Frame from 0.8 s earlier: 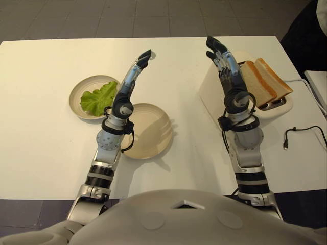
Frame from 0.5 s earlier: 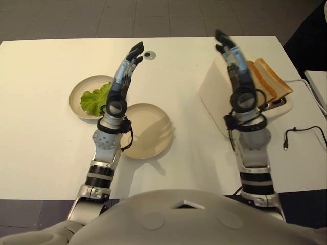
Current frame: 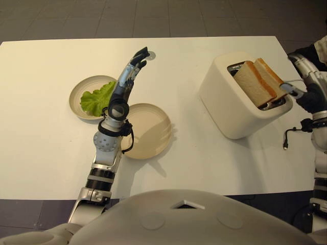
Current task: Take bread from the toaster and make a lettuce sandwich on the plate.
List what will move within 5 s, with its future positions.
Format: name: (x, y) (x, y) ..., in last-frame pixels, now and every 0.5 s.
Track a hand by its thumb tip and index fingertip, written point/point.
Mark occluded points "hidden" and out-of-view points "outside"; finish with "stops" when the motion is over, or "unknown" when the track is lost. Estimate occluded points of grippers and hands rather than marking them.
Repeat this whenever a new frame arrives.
white bread slice: (267, 84) (281, 56) (269, 53) (215, 87) (161, 121) (138, 134) (139, 138) (139, 141) stops
green lettuce leaf: (100, 99) (100, 99) (101, 98) (103, 94) (105, 91) (120, 99) (139, 119) (146, 130) (146, 134) (146, 139) (146, 139)
beige round plate: (144, 131) (144, 131) (143, 132) (140, 133) (137, 134) (136, 134) (139, 137) stops
left robot hand: (120, 115)/(147, 48) (119, 114)/(143, 47) (117, 112)/(136, 51) (111, 107)/(121, 61) (105, 102)/(106, 71) (115, 110)/(118, 85) (129, 128)/(138, 102) (134, 139)/(146, 112) (130, 142)/(143, 110) (124, 142)/(137, 105) (125, 140)/(137, 105)
right robot hand: (281, 86)/(289, 55) (306, 60)/(310, 45) (297, 57)/(299, 47) (237, 87)/(237, 70) (178, 117)/(175, 92) (169, 117)/(168, 81) (183, 107)/(185, 64) (187, 106)/(189, 63) (220, 100)/(227, 44) (261, 92)/(274, 25) (259, 91)/(265, 57)

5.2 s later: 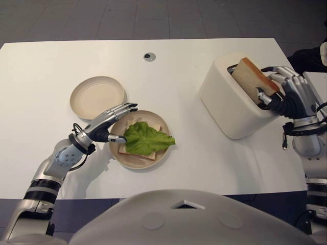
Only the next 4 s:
white bread slice: (139, 141) (139, 141) (139, 141) (137, 137) (134, 134) (132, 133) (138, 126) (150, 108) (158, 91)
white bread slice: (254, 83) (241, 68) (148, 133) (145, 133) (142, 133) (141, 133) (147, 126) (159, 107) (166, 90)
green lettuce leaf: (146, 139) (146, 139) (146, 139) (141, 137) (137, 134) (135, 133) (140, 126) (152, 107) (160, 90)
beige round plate: (140, 139) (140, 139) (140, 139) (137, 137) (134, 135) (133, 134) (139, 127) (151, 107) (159, 89)
left robot hand: (126, 140)/(137, 105) (111, 126)/(126, 87) (84, 140)/(123, 85) (94, 144)/(131, 96) (104, 147)/(140, 106) (106, 157)/(118, 143) (108, 166)/(114, 159) (137, 134)/(141, 122) (152, 103)/(154, 84)
right robot hand: (258, 91)/(262, 70) (266, 71)/(276, 56) (158, 124)/(163, 114) (166, 118)/(170, 97) (174, 112)/(177, 80) (174, 136)/(170, 118) (178, 160)/(171, 153) (174, 132)/(170, 124) (181, 105)/(180, 95)

